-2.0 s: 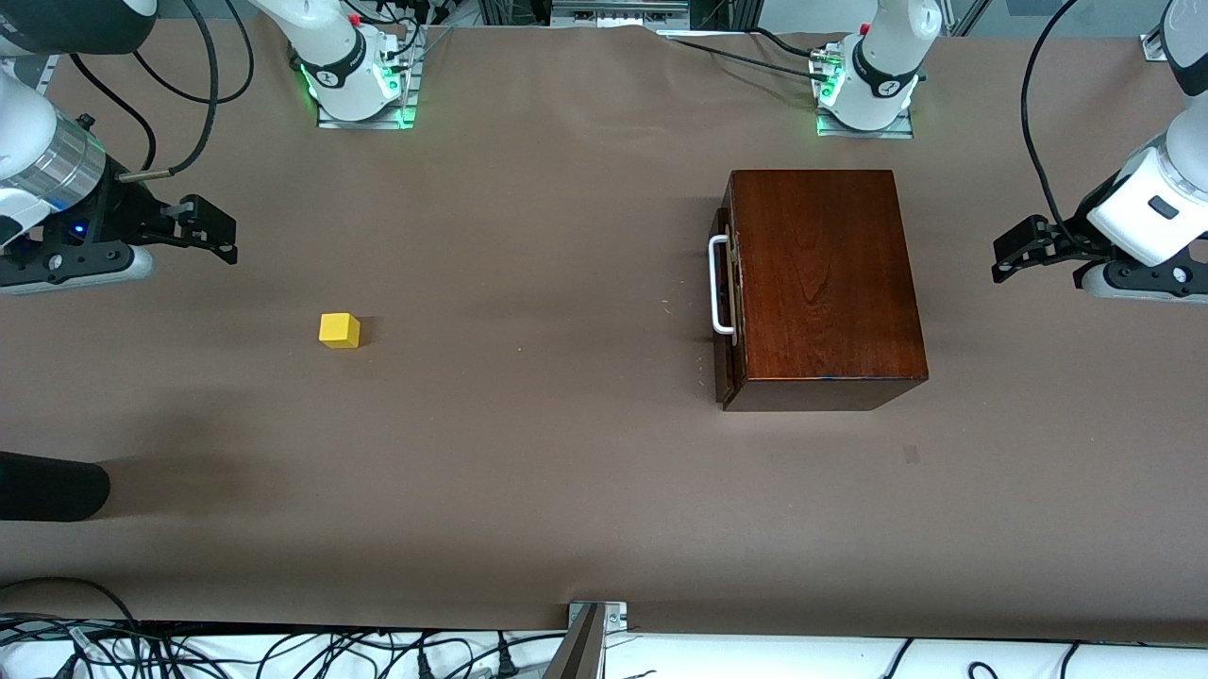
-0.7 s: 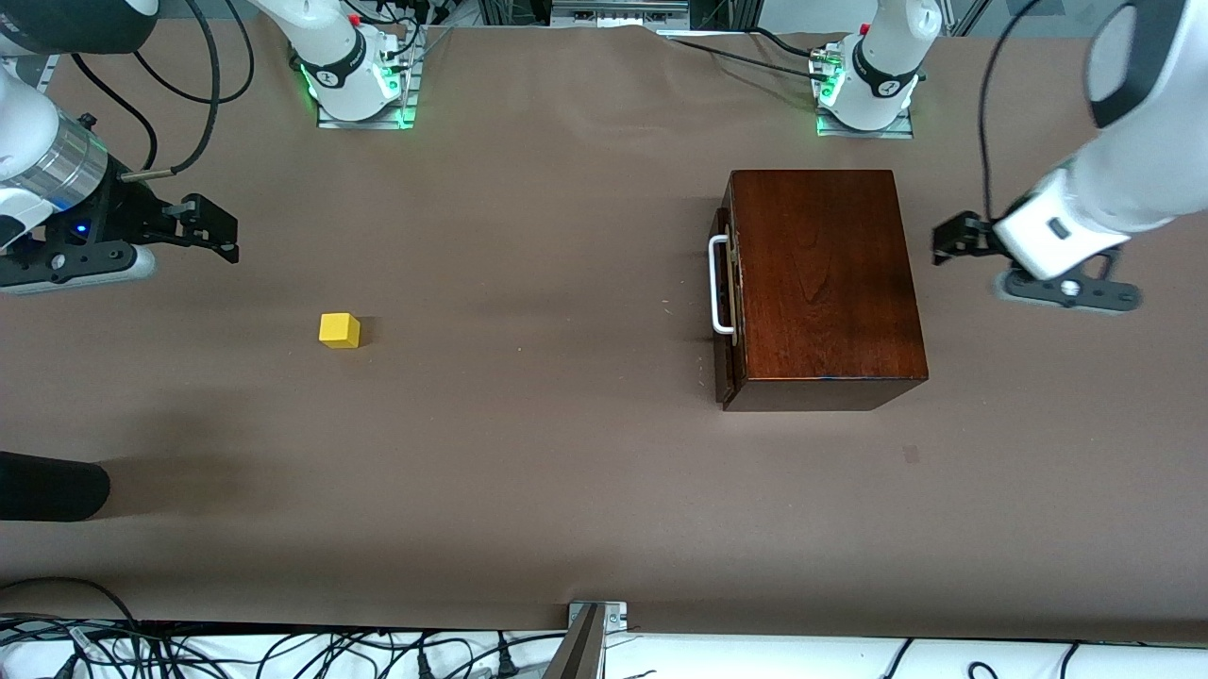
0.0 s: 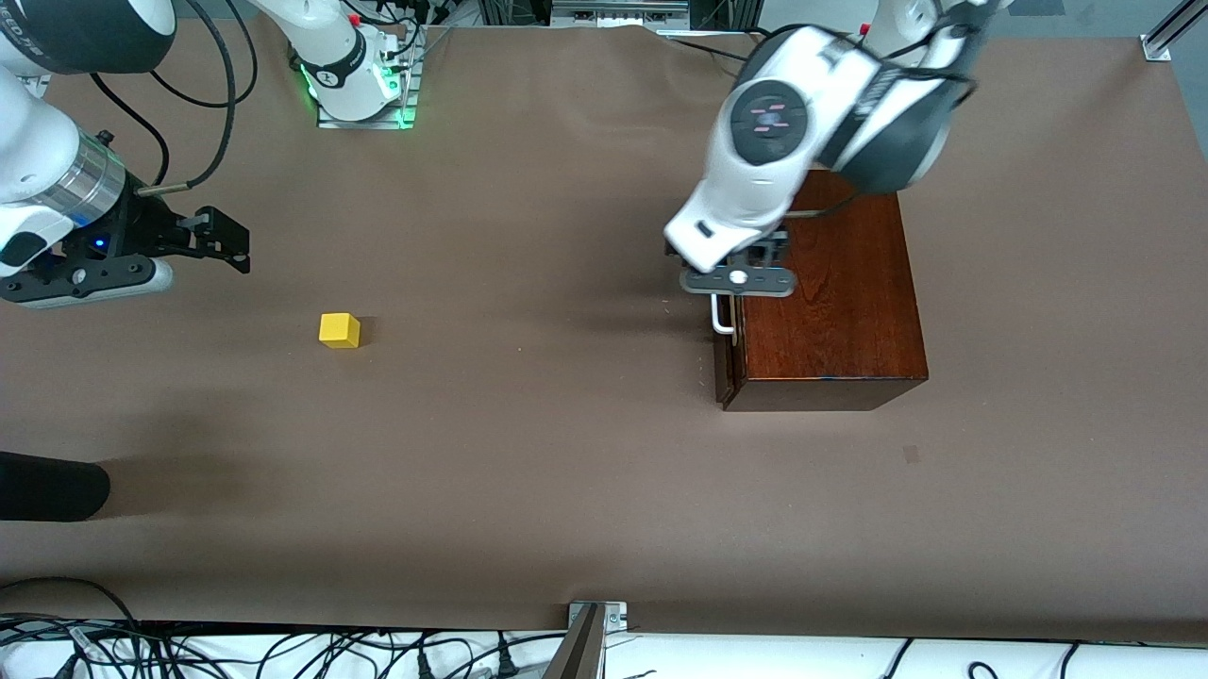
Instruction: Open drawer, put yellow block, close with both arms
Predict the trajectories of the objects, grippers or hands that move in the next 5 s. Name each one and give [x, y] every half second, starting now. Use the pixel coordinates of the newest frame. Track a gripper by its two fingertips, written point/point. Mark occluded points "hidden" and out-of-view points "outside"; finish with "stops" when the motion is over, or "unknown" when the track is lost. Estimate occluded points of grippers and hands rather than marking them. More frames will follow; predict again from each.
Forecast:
wooden drawer with white handle: [800, 285] [800, 285] [800, 285] [799, 285] [791, 285] [768, 285] [742, 285] [730, 285] [723, 285] stops
robot's left gripper: [695, 255]/[758, 258] [671, 267]/[728, 268] [673, 285]/[727, 286] [670, 288]/[720, 286] [658, 294]/[708, 291] [628, 293]/[679, 292] [600, 289]/[652, 289] [585, 289]/[636, 289] [582, 292]/[633, 291] [583, 290]/[634, 289] [583, 269]/[633, 267]

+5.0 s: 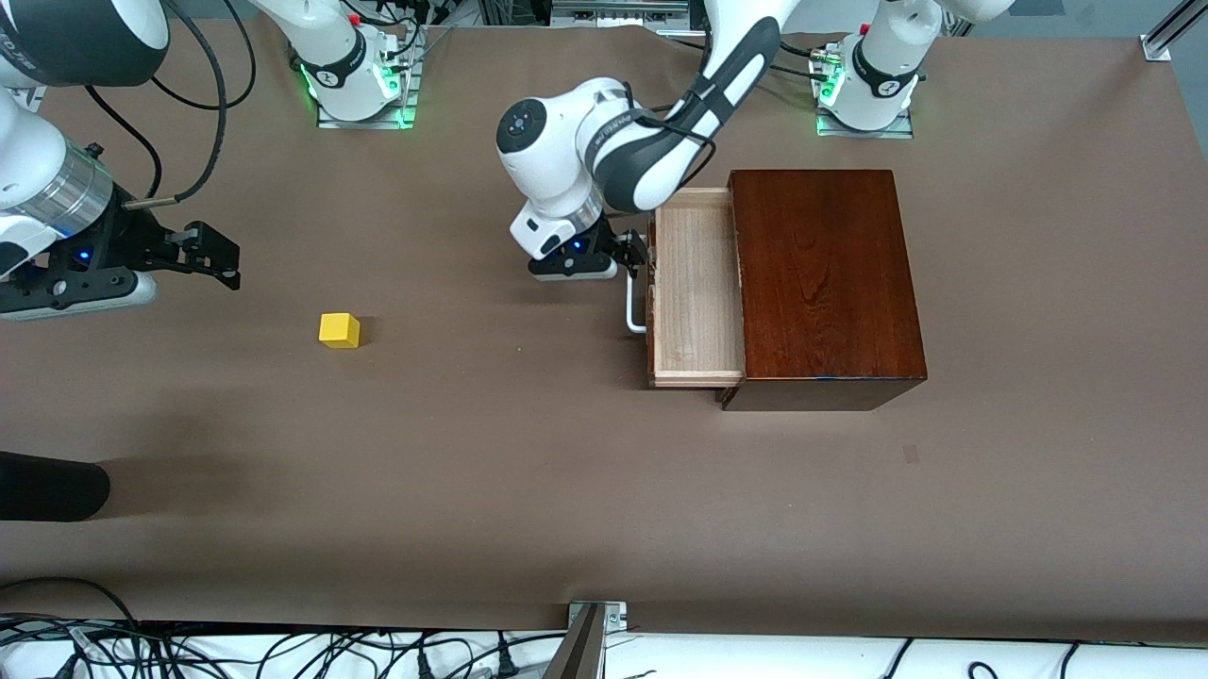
yellow block: [340, 330] [340, 330] [340, 330] [340, 330] [340, 330] [340, 330] [340, 330] [340, 337] [363, 339] [460, 309] [604, 248]
robot's left gripper: [583, 271]/[633, 268] [582, 245]/[638, 242] [699, 240]/[768, 238] [836, 246]/[916, 253] [967, 274]/[1040, 271] [960, 258]/[1033, 255] [941, 251]/[1017, 252] [950, 253]/[1026, 252] stops
robot's right gripper: [157, 294]/[234, 283] [170, 302]/[244, 292] [218, 327]/[284, 318] [257, 336]/[316, 330] [297, 331]/[349, 326] [309, 325]/[358, 321] [322, 331]/[363, 327] [325, 337]/[353, 335] [338, 340]/[369, 332] [439, 319]/[468, 299] [601, 243]/[617, 218]

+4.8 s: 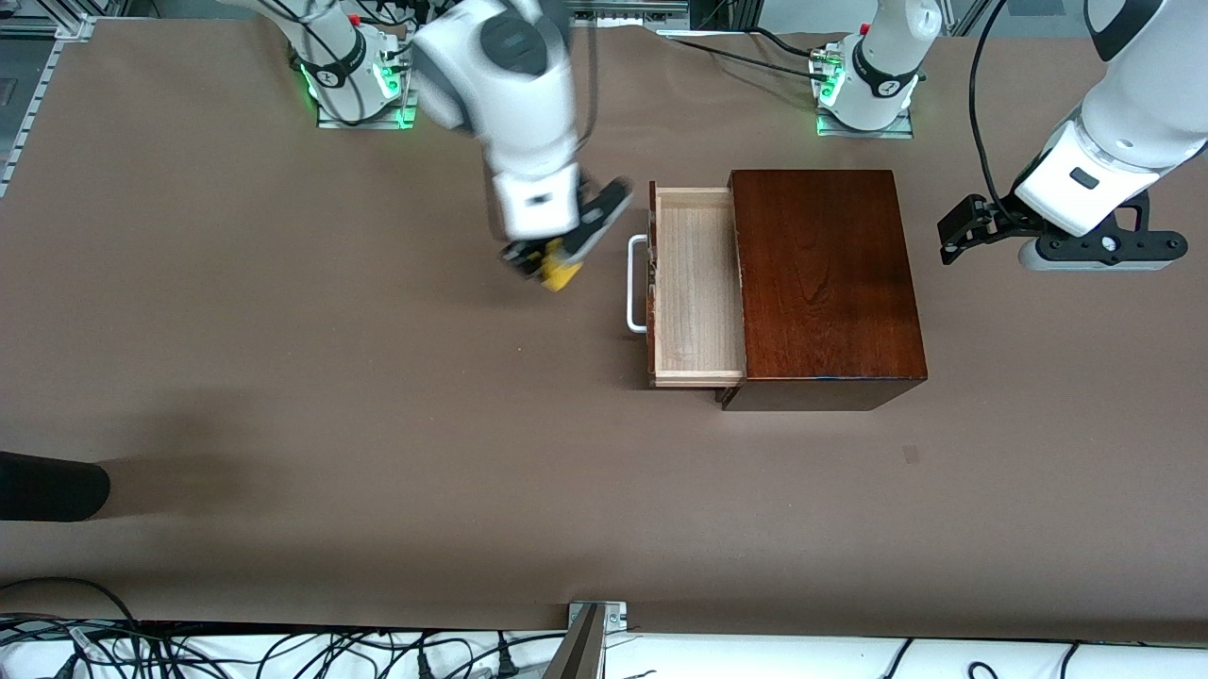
yellow block: [559, 270] [678, 213] [695, 218] [688, 236] [678, 255] [678, 261] stops
robot's left gripper: [951, 253]/[1027, 252] [951, 253]/[1027, 252] [952, 253]/[1028, 253] [950, 252]/[1026, 252] [950, 252]/[1026, 252] [950, 253]/[1026, 253] [949, 253]/[1026, 253] [949, 251]/[1025, 251] [905, 216]/[979, 232] [797, 186]/[850, 231] [640, 178]/[673, 232]
robot's right gripper: [544, 273]/[566, 249] [669, 228]/[679, 203] [692, 234]/[695, 208] [684, 253]/[682, 226] [676, 269]/[673, 243] [676, 280]/[673, 254] [678, 290]/[674, 244] [628, 259]/[635, 206] [412, 302]/[460, 243] [212, 293]/[282, 244] [144, 245]/[220, 218]

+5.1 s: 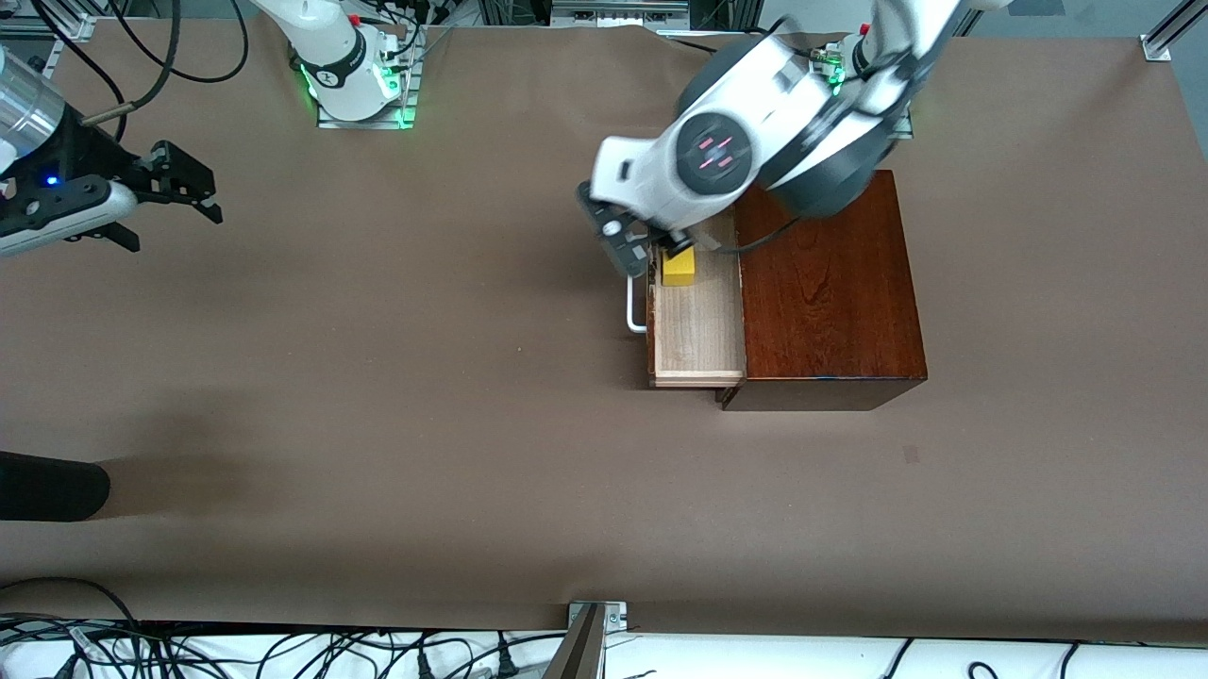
yellow block: [678, 266] [678, 266] [681, 267] [696, 268] [720, 268] hidden hidden hidden hidden hidden hidden
wooden drawer with white handle: [719, 285] [719, 285] [724, 287] [739, 288] [764, 286] [785, 285] [796, 285] stops
robot's left gripper: [629, 185]/[661, 238] [586, 223]/[592, 276] [623, 236]/[619, 286] [642, 242]/[640, 294] [672, 236]/[673, 289] [699, 237]/[701, 290] [707, 238]/[709, 291] [705, 236]/[707, 290] [702, 217]/[709, 278] [846, 273]/[880, 336] [944, 298]/[1006, 351]

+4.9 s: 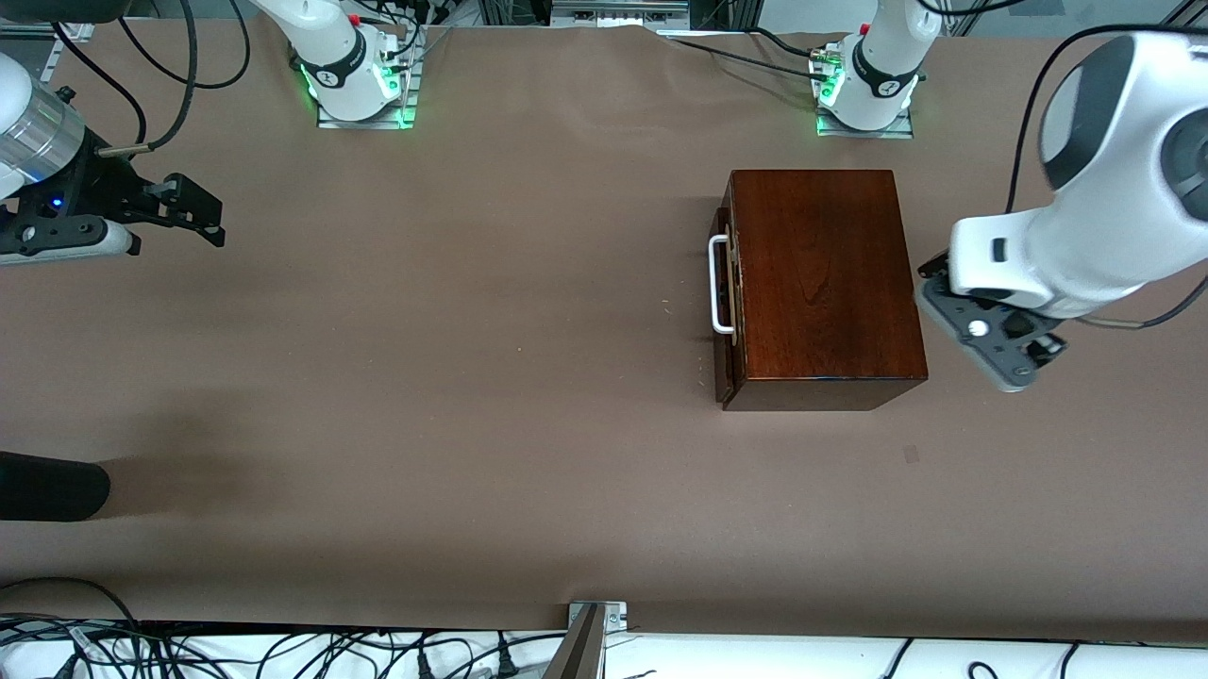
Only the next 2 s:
robot's left gripper: [936, 300]/[992, 357] [956, 262]/[1040, 284] [986, 260]/[1067, 264] [979, 259]/[1057, 263] [978, 249]/[1055, 252]

